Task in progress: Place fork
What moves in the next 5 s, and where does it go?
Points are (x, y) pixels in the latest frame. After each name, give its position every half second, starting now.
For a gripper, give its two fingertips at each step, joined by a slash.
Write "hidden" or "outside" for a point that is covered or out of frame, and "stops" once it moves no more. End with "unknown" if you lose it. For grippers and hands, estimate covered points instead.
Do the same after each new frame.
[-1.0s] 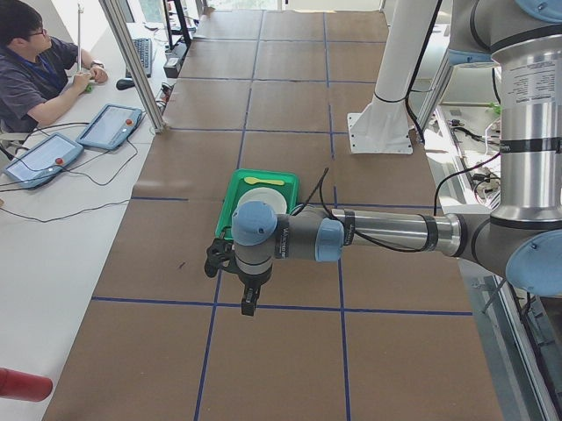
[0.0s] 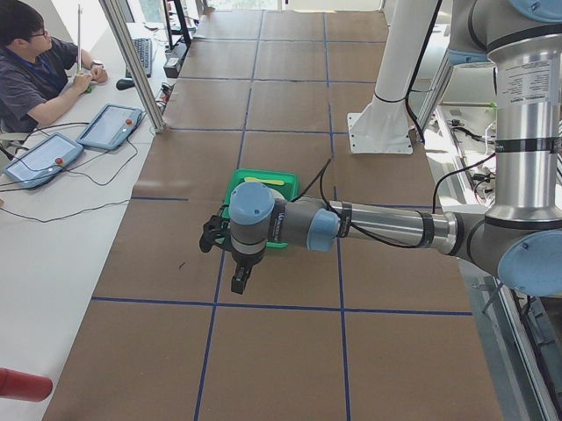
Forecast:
pale green plastic fork: hidden hidden (260, 216) (260, 216) (260, 216) (260, 216) (260, 214) (258, 212) (250, 210) (247, 217) (243, 224)
black robot gripper: (237, 294)/(239, 290) (244, 266)/(246, 262) (251, 238)/(252, 233) (255, 226)/(257, 220) (258, 224)/(260, 218) (260, 224)/(261, 218) (261, 221)/(262, 217) (260, 219)/(261, 215) (253, 217)/(254, 214) (249, 224)/(250, 220) (246, 231)/(247, 227)

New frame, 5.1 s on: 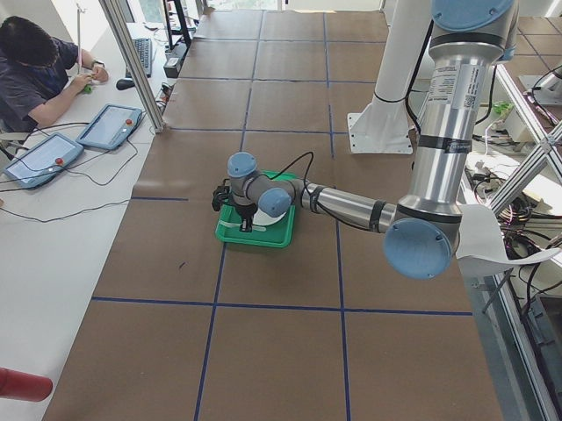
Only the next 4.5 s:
black robot gripper: (245, 232)/(246, 229) (250, 232)/(251, 228) (252, 234)/(253, 229) (241, 239)/(242, 234) (230, 244)/(231, 238) (228, 259)/(229, 253) (245, 292)/(246, 287) (249, 298)/(250, 293) (254, 303)/(255, 299) (257, 308)/(258, 303)

